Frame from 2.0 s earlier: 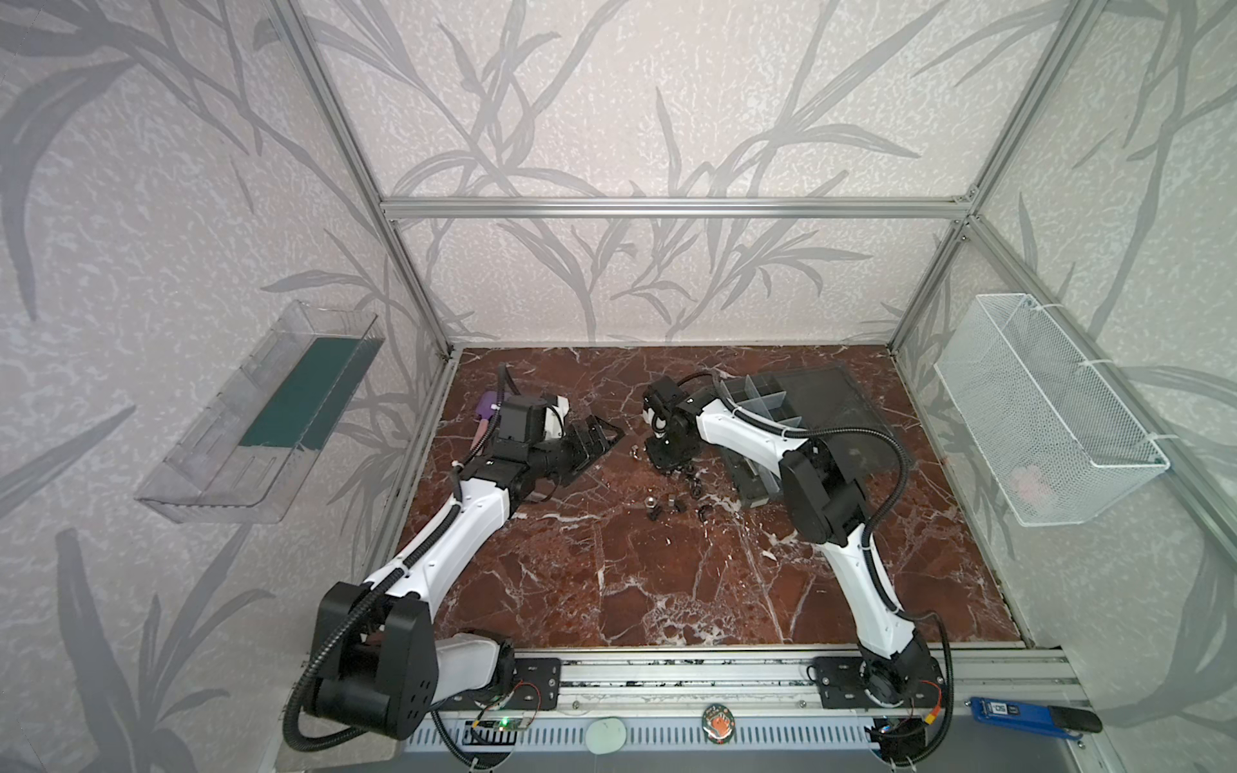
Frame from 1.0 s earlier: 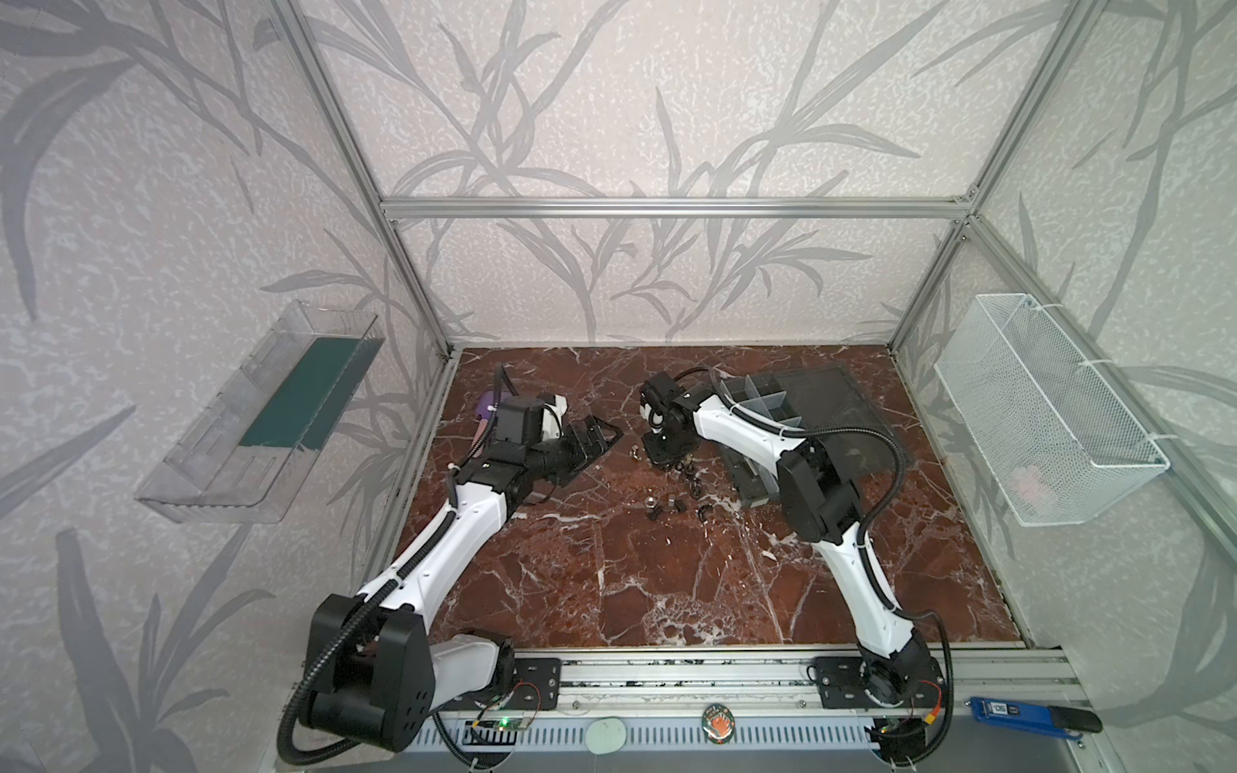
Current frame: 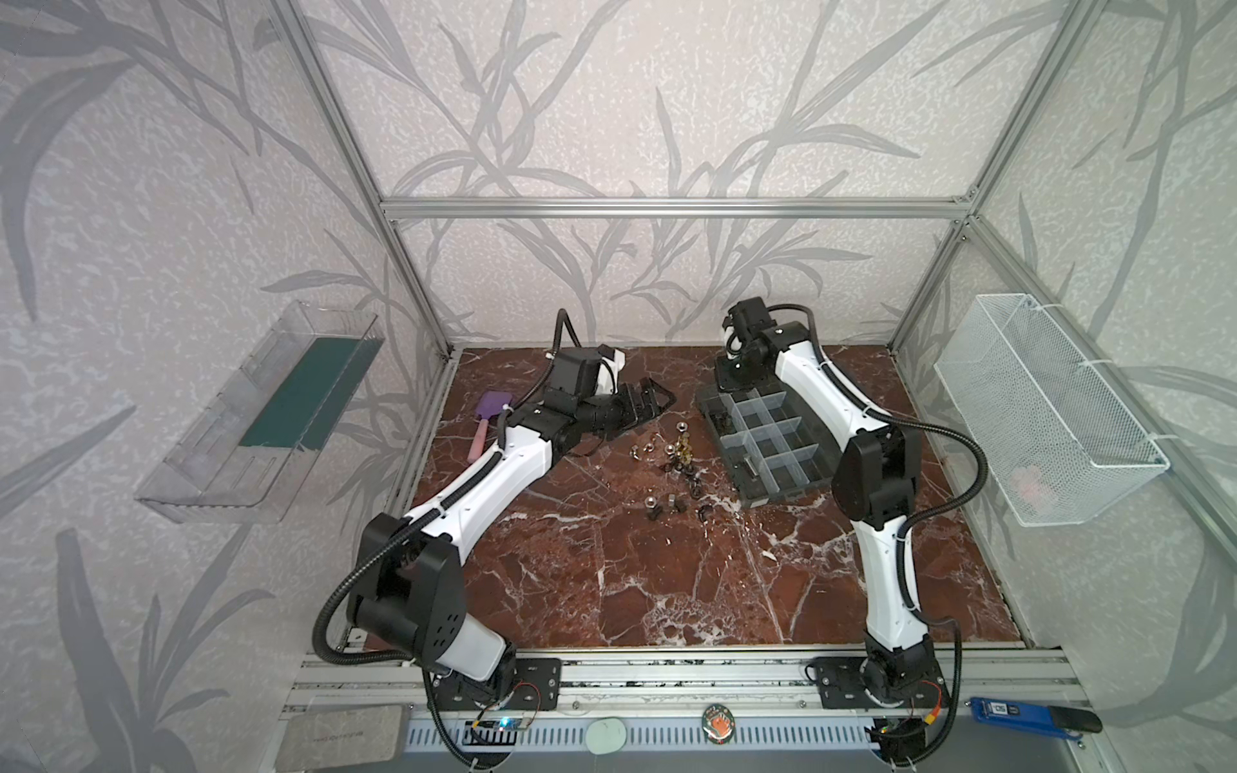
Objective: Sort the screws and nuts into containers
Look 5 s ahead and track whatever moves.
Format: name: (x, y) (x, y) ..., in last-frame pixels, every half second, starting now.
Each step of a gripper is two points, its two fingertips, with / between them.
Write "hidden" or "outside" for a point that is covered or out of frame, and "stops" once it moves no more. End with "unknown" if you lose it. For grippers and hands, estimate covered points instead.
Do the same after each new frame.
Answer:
robot's left gripper: (640, 416)/(674, 398) (648, 413)/(682, 396) (648, 414)/(682, 397) (642, 422)/(678, 405) (605, 433)/(639, 414) (586, 456)/(618, 433) stops
robot's right gripper: (719, 383)/(719, 383) (733, 376)/(733, 376) (735, 389)/(737, 389) (728, 385)/(740, 385) (663, 392)/(700, 381) (634, 445)/(668, 433) (636, 452)/(659, 444) (637, 444)/(652, 439) (651, 444)/(662, 439) (645, 447)/(656, 441) (638, 430)/(648, 425)

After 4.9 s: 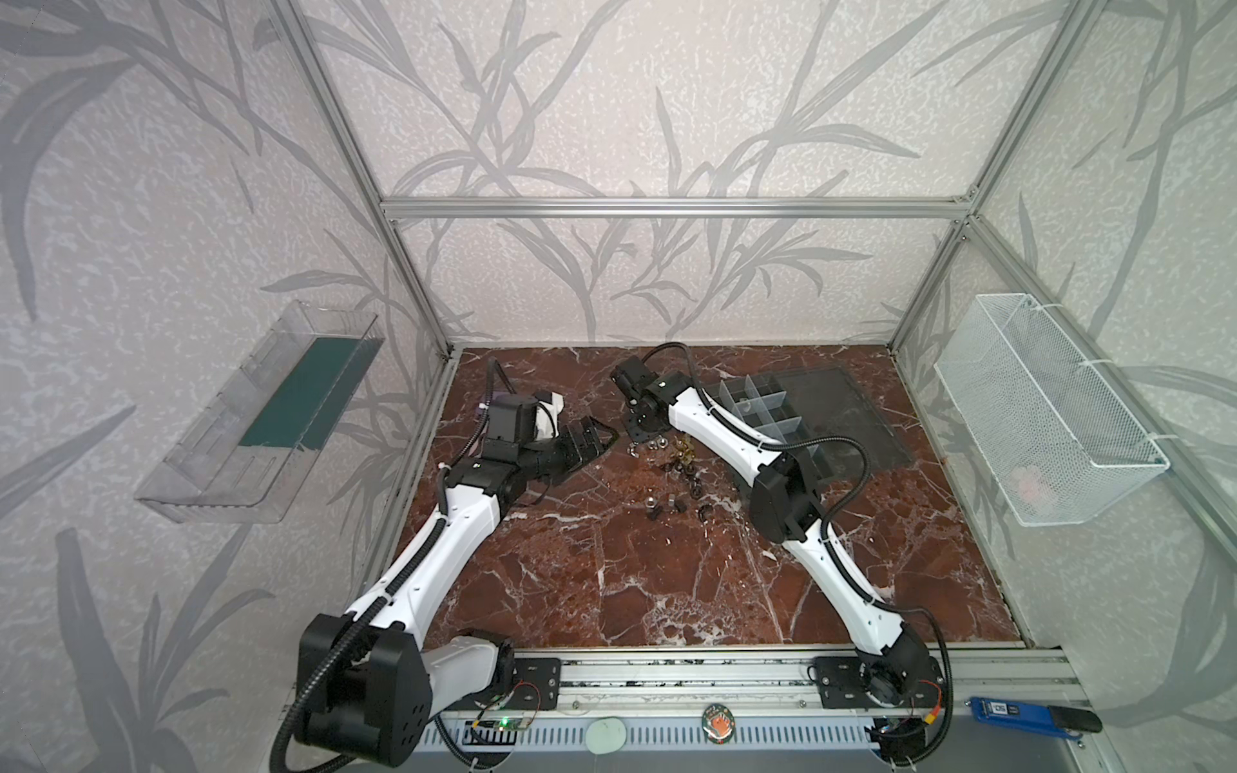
silver screw: (642, 450) (642, 450) (642, 450) (642, 450) (661, 410) (727, 381) (740, 381) (737, 389) (738, 393) hidden hidden
robot's left gripper: (586, 457)/(617, 434) (585, 458)/(617, 435) (584, 459)/(615, 436) (584, 460)/(615, 436) (599, 442)/(632, 420) (646, 416)/(682, 402) (647, 416)/(683, 402) (644, 418)/(682, 405) (635, 417)/(672, 404) (594, 435)/(624, 412) (584, 456)/(606, 426)
robot's right gripper: (637, 431)/(648, 426) (642, 439)/(648, 435) (646, 438)/(647, 437) (647, 436)/(647, 436) (665, 399)/(665, 399) (726, 373)/(726, 373) (741, 377)/(741, 377) (731, 384)/(739, 384) (720, 374)/(731, 374) (661, 402)/(675, 398) (627, 438)/(640, 435)

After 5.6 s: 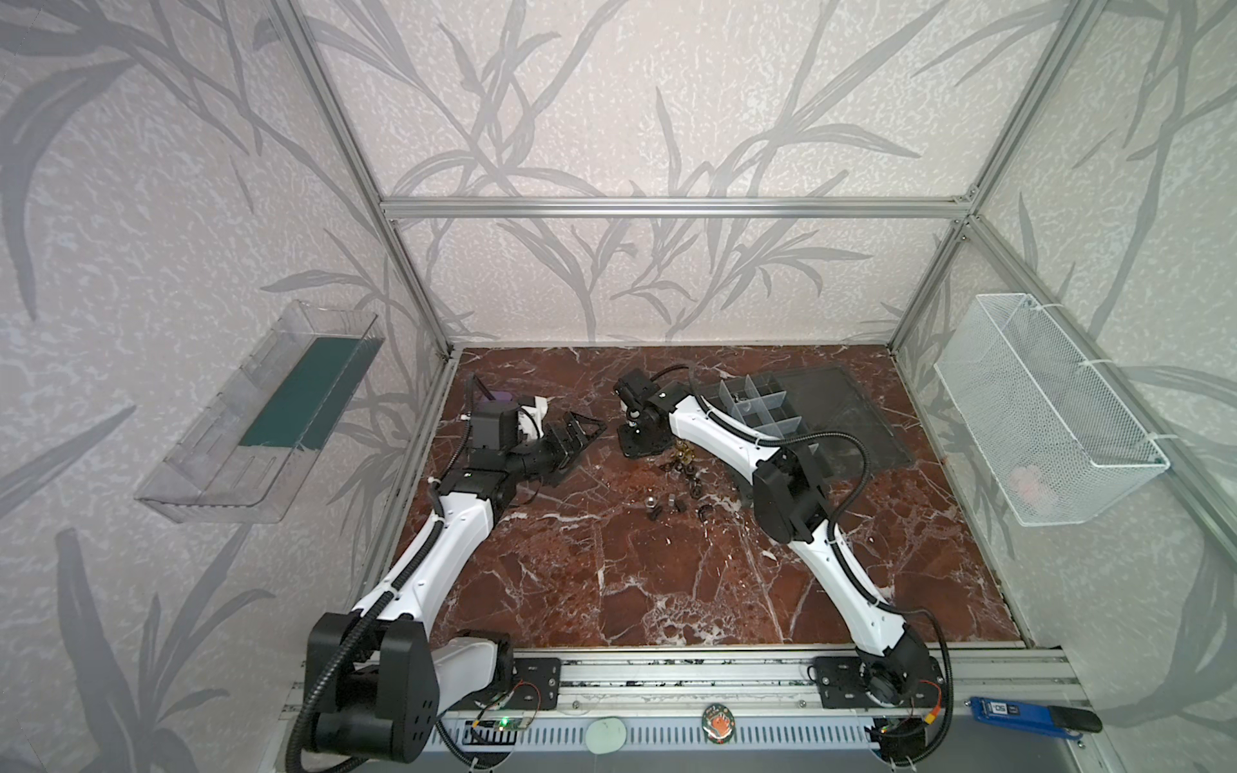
silver screw: hidden hidden hidden hidden hidden (683, 406) (736, 383) stops
robot's left gripper: (582, 456)/(604, 426) (582, 456)/(604, 426) (582, 457)/(604, 427) (582, 457)/(605, 428) (584, 456)/(607, 427) (613, 436)/(640, 412) (650, 416)/(681, 396) (653, 420)/(686, 401) (653, 422)/(686, 403) (650, 423)/(684, 404) (638, 431)/(673, 414)
robot's right gripper: (623, 454)/(634, 452) (618, 451)/(627, 450) (623, 447)/(626, 447) (636, 443)/(636, 443) (644, 433)/(644, 433) (679, 398)/(680, 397) (740, 377)/(741, 377) (734, 384)/(734, 384) (736, 390)/(738, 390) (732, 384)/(747, 385) (717, 380)/(758, 380)

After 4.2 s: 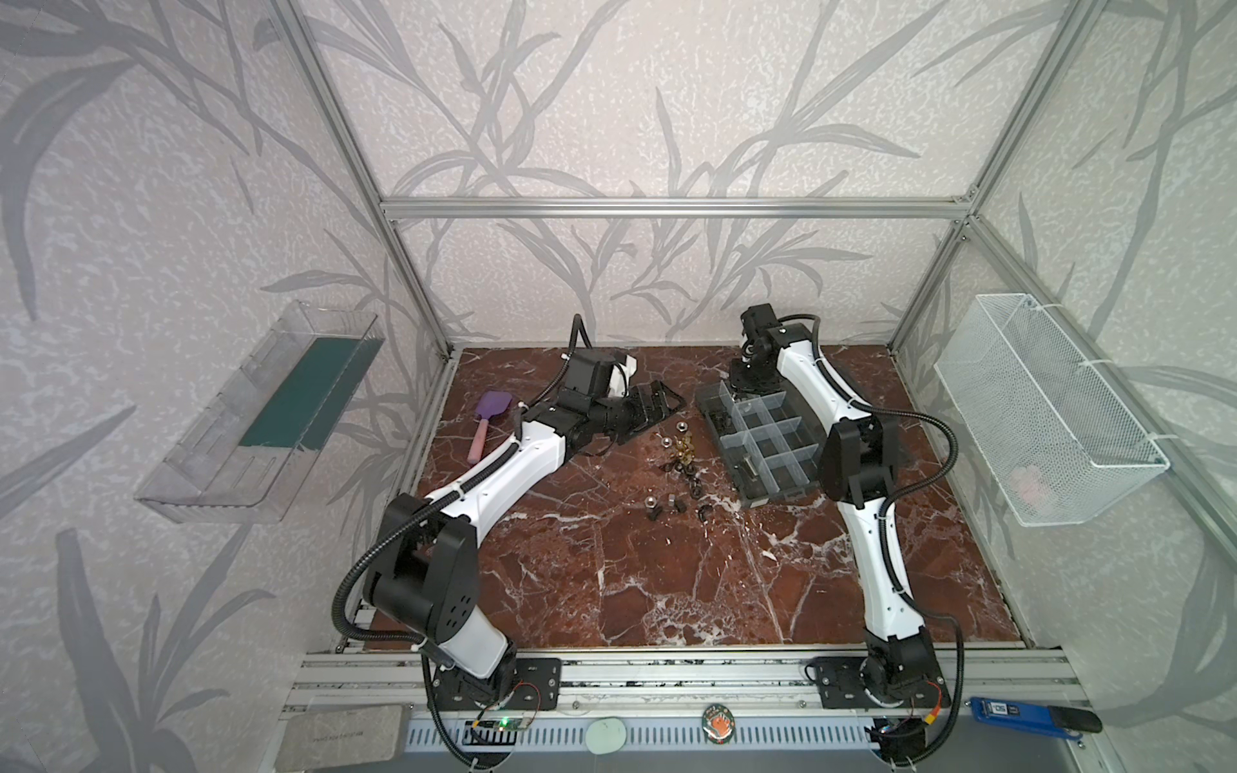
black nut: (653, 512) (653, 512) (653, 512) (653, 512) hidden hidden hidden hidden hidden (674, 475) (711, 418)
robot's left gripper: (653, 423)/(686, 404) (645, 425)/(680, 407) (631, 440)/(666, 423) (608, 477)/(640, 454) (602, 480)/(631, 456) (595, 483)/(622, 456) (593, 482)/(619, 455) (592, 482)/(619, 455) (592, 482)/(619, 455) (595, 469)/(622, 443) (620, 447)/(650, 425)
robot's right gripper: (735, 388)/(740, 389) (729, 378)/(756, 380) (704, 402)/(747, 397) (674, 465)/(714, 448) (656, 510)/(686, 493) (646, 526)/(668, 513) (641, 520)/(663, 508) (646, 515)/(659, 508) (649, 510)/(660, 505) (665, 469)/(676, 465) (705, 397)/(717, 396)

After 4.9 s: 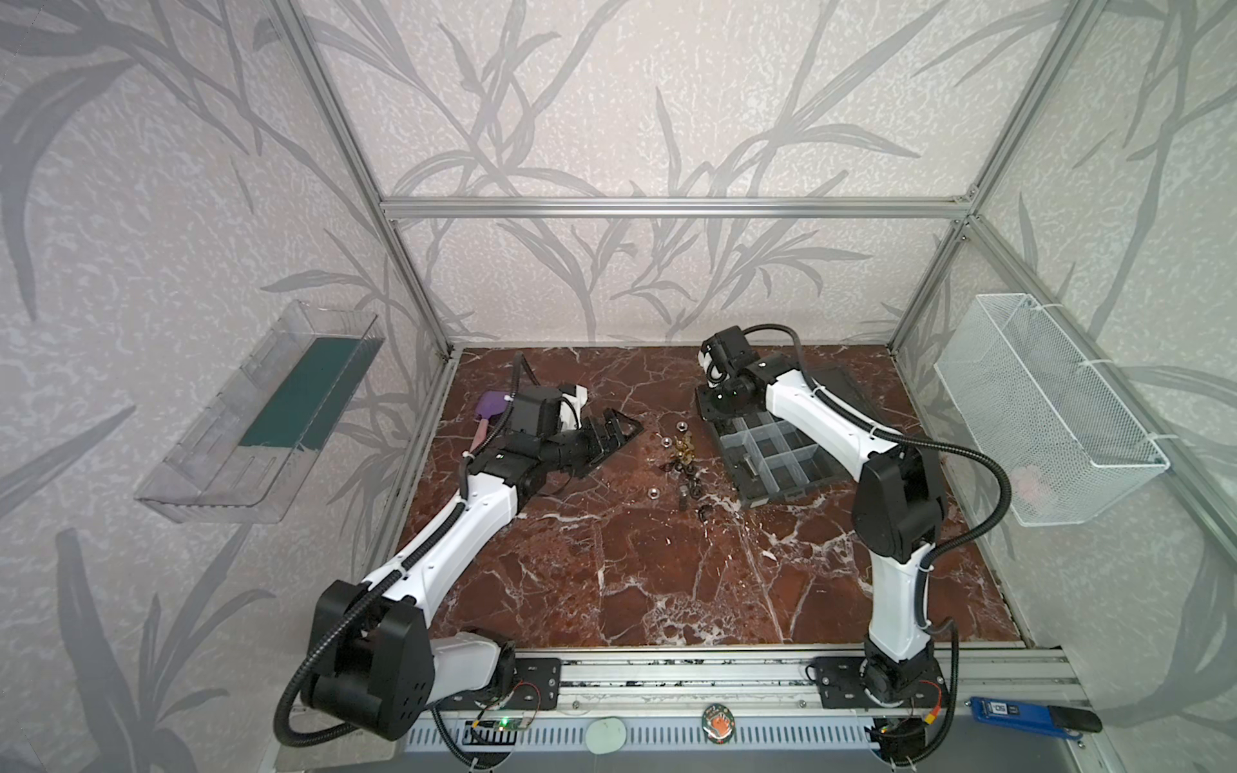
robot's left gripper: (613, 451)/(642, 428) (640, 437)/(672, 418) (645, 435)/(677, 417) (645, 435)/(678, 417) (640, 436)/(673, 419) (630, 457)/(664, 440) (627, 468)/(661, 451) stops
robot's right gripper: (696, 409)/(708, 408) (716, 407)/(728, 406) (719, 420)/(731, 419) (716, 421)/(734, 418) (713, 414)/(733, 411) (701, 464)/(721, 459) (694, 504)/(709, 500) (695, 511)/(707, 509) (701, 510)/(707, 508) (700, 499)/(701, 499) (706, 490)/(706, 490)

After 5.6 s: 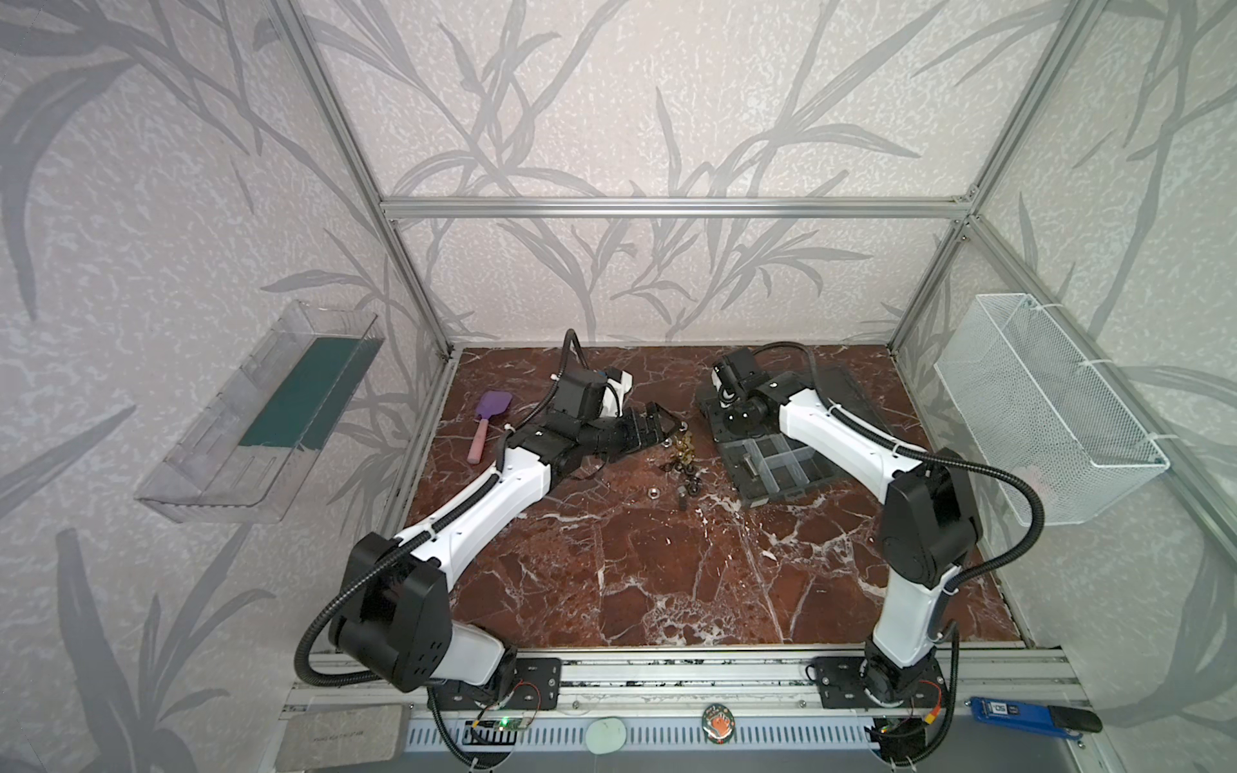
silver nut: (723, 427) (750, 406) (748, 415) (749, 416) (750, 417) hidden (750, 417) stops
robot's left gripper: (646, 440)/(681, 425) (669, 423)/(707, 412) (668, 429)/(706, 417) (667, 429)/(705, 418) (645, 432)/(684, 420) (612, 454)/(646, 436) stops
robot's right gripper: (719, 428)/(720, 428) (750, 400)/(750, 400) (744, 415)/(749, 415) (741, 408)/(755, 408) (703, 402)/(743, 396) (664, 450)/(704, 436) (647, 478)/(683, 466) (645, 471)/(672, 462) (646, 469)/(671, 461) (654, 467)/(671, 462) (658, 467)/(670, 463)

